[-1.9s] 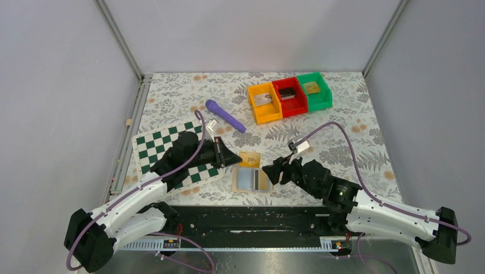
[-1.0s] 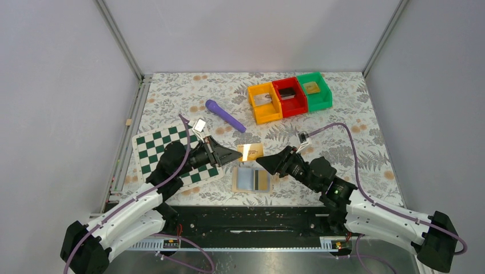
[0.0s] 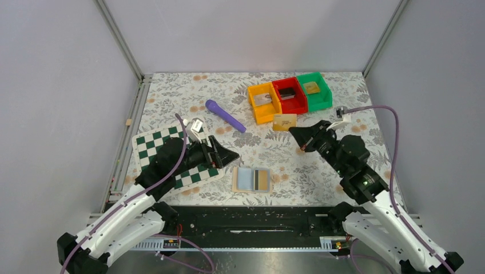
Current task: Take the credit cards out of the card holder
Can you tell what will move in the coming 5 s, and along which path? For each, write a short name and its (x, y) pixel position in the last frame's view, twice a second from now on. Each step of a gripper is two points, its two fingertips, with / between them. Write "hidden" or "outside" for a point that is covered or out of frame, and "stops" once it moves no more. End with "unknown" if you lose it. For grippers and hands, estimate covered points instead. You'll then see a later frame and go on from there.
gold credit card: (285, 122) (307, 105) (314, 78) (312, 76) (310, 80) (310, 81) (311, 82) (312, 87) stops
robot's left gripper: (225, 153)/(238, 154) (210, 155)/(228, 161) (210, 157)/(228, 162) (209, 156)/(227, 161) (209, 157)/(227, 161) (209, 157)/(228, 161) (209, 157)/(228, 162) (210, 157)/(228, 162) (209, 157)/(228, 161) (215, 162)/(231, 165) (238, 174)/(244, 173)
robot's right gripper: (292, 127)/(292, 127) (313, 107)/(313, 107) (321, 72)/(321, 72) (316, 77)/(316, 77) (315, 79)/(315, 79) (315, 82)/(315, 82) (314, 82)/(316, 83) (318, 75)/(323, 77) (324, 76)/(328, 78) (305, 107)/(310, 109) (279, 162)/(284, 164)

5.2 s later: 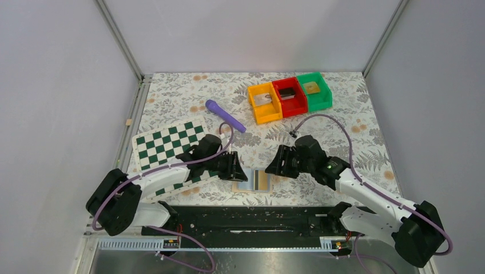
robot's left gripper: (244, 179)/(247, 179) (243, 183)/(245, 183) (241, 187)/(242, 187) stops
robot's right gripper: (266, 170)/(275, 172) (259, 173)/(267, 175) (260, 178)/(270, 180) (259, 178)/(267, 179) (258, 177)/(264, 179) (255, 177)/(262, 178) (254, 176)/(260, 177) stops

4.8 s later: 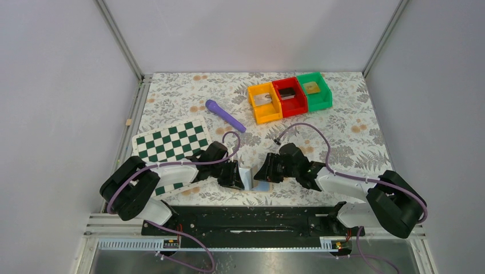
robot's left gripper: (242, 188)/(244, 188) (242, 188)/(244, 188) (240, 188)/(244, 188) (248, 177)/(252, 176) (249, 177)/(254, 177) (249, 177)/(254, 177) (251, 175)/(256, 175) (252, 177)/(256, 177) (252, 178)/(255, 178) stops
robot's right gripper: (254, 178)/(258, 178) (259, 182)/(261, 182) (265, 180)/(268, 180) (262, 178)/(265, 178) stops

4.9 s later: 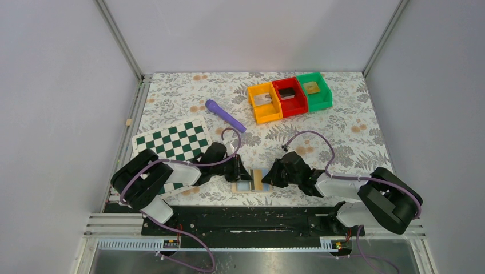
gold credit card with black stripe: (256, 180) (255, 179) (249, 179) (244, 181) (245, 176) (244, 170) (244, 170) hidden (259, 166) (281, 138) (280, 133)
robot's left gripper: (252, 180)/(253, 180) (251, 180)/(251, 180) (244, 181)/(244, 181) (240, 181)/(240, 181) (240, 177)/(240, 177) (240, 171)/(240, 171) (239, 171)/(240, 171) (224, 153)/(233, 151) (224, 160)/(233, 162) (215, 159)/(230, 166) (223, 154)/(235, 160)
robot's right gripper: (262, 181)/(263, 181) (263, 181)/(264, 181) (264, 181)/(265, 182) (266, 173)/(270, 173) (253, 178)/(258, 172) (242, 187)/(246, 177) (245, 176)/(245, 176) (252, 161)/(252, 161) (257, 170)/(257, 170) (291, 129)/(291, 129) (287, 123)/(287, 123)

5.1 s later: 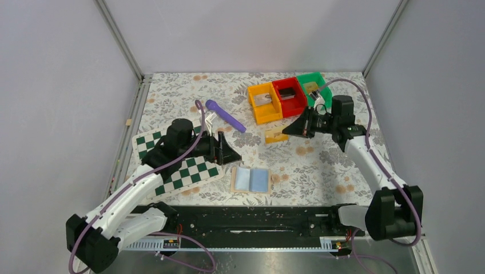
gold credit card with black stripe: (277, 135) (262, 144) (259, 144) (258, 145) (290, 110) (313, 88) (316, 84) (310, 88) (289, 106) (259, 132) (258, 133)
robot's left gripper: (232, 153)/(241, 157) (253, 147)/(254, 147) (255, 149)/(255, 149) (255, 149)/(255, 149) (237, 149)/(249, 151) (215, 147)/(233, 154) (215, 148)/(232, 155) (214, 146)/(232, 152) (232, 134)/(244, 137) (250, 137)/(252, 138) (253, 137)/(253, 137)
robot's right gripper: (283, 131)/(283, 131) (269, 140)/(269, 140) (268, 140)/(269, 140) (268, 141)/(268, 141) (304, 101)/(304, 101) (323, 88)/(323, 88) (322, 85)/(322, 85) (321, 86)/(321, 86) (286, 105)/(286, 105) (267, 129)/(267, 129) (272, 130)/(274, 131)

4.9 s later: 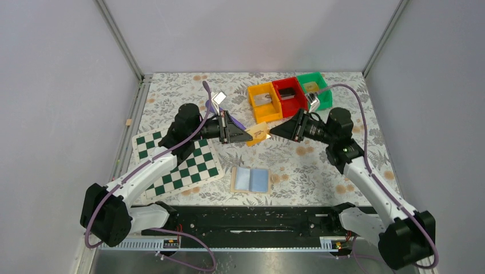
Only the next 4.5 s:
gold credit card with black stripe: (258, 133) (258, 129) (258, 129) (258, 129) (293, 103) (313, 88) (314, 82) stops
robot's left gripper: (253, 137)/(253, 137) (254, 133)/(254, 133) (254, 133)/(254, 133) (254, 133)/(255, 132) (237, 142)/(248, 143) (225, 150)/(239, 154) (224, 152)/(239, 156) stops
robot's right gripper: (271, 130)/(273, 130) (273, 130)/(275, 131) (272, 127)/(273, 128) (272, 127)/(272, 127) (305, 104)/(305, 104) (325, 84)/(325, 84) (324, 79)/(324, 79) (322, 80)/(322, 80) (318, 79)/(318, 79) (318, 80)/(318, 80)

